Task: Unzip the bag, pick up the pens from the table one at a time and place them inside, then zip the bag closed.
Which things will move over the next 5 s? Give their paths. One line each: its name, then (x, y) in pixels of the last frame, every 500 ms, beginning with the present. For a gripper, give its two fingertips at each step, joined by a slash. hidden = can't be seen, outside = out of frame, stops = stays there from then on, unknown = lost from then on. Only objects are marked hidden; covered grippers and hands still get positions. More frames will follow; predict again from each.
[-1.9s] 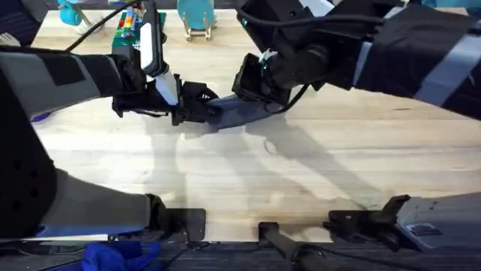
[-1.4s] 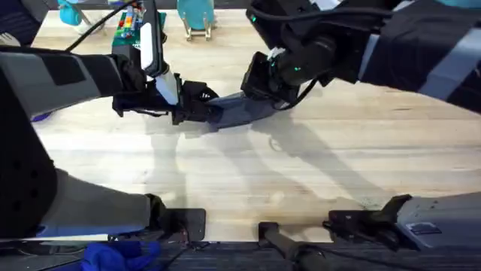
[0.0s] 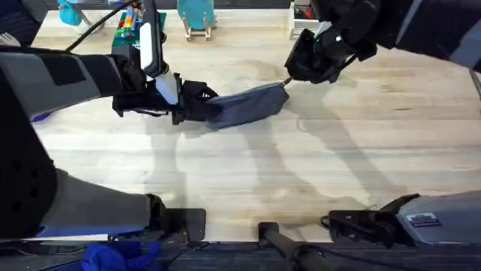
robot's left gripper: (222, 104)/(222, 104) (222, 104)/(222, 104) (222, 105)/(222, 105) (222, 105)/(222, 105) (222, 104)/(222, 106) (219, 90)/(224, 120) (214, 77)/(219, 107) (221, 64)/(225, 96) (233, 65)/(235, 98) (237, 76)/(242, 103) (249, 83)/(253, 109)
robot's right gripper: (297, 74)/(297, 74) (313, 78)/(313, 78) (337, 77)/(337, 77) (327, 72)/(348, 81) (320, 69)/(355, 85) stops

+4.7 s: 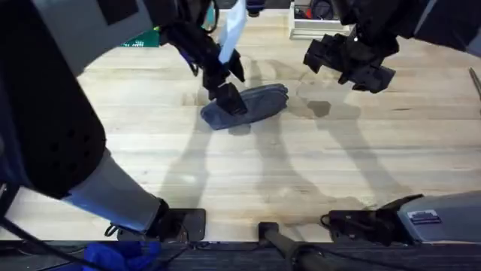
robot's left gripper: (245, 81)/(249, 108) (250, 84)/(253, 110) (251, 96)/(251, 98) stops
robot's right gripper: (320, 70)/(355, 85) (320, 70)/(355, 85) (319, 68)/(354, 84) (307, 74)/(341, 87) (293, 78)/(321, 87) (325, 71)/(350, 84) (325, 77)/(339, 59) (320, 82)/(325, 58) (312, 89)/(313, 66) (298, 91)/(300, 75) (289, 87)/(296, 83)

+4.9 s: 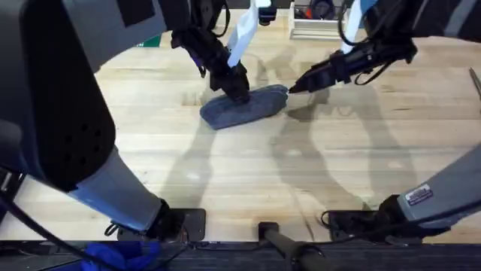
robot's right gripper: (291, 88)/(297, 81) (284, 84)/(294, 89) (270, 86)/(281, 90) (274, 86)/(279, 88) (276, 86)/(276, 86) (277, 86)/(277, 86) (286, 79)/(286, 79) (288, 82)/(288, 82) (304, 82)/(304, 82) (307, 84)/(307, 84) (304, 94)/(304, 94)

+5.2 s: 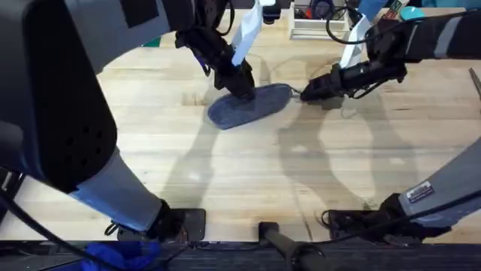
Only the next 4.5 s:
robot's left gripper: (255, 94)/(255, 94) (255, 94)/(255, 94) (255, 94)/(255, 94) (253, 92)/(254, 97) (244, 70)/(248, 98) (237, 44)/(247, 73) (213, 43)/(233, 67) (196, 24)/(225, 49) (173, 26)/(210, 63) (163, 78)/(203, 118)
robot's right gripper: (303, 96)/(303, 97) (297, 91)/(305, 97) (293, 85)/(306, 95) (293, 84)/(306, 95) (294, 82)/(308, 93) (309, 68)/(329, 78) (340, 54)/(376, 55) (364, 58)/(408, 57) (374, 52)/(422, 51) (388, 63)/(440, 61)

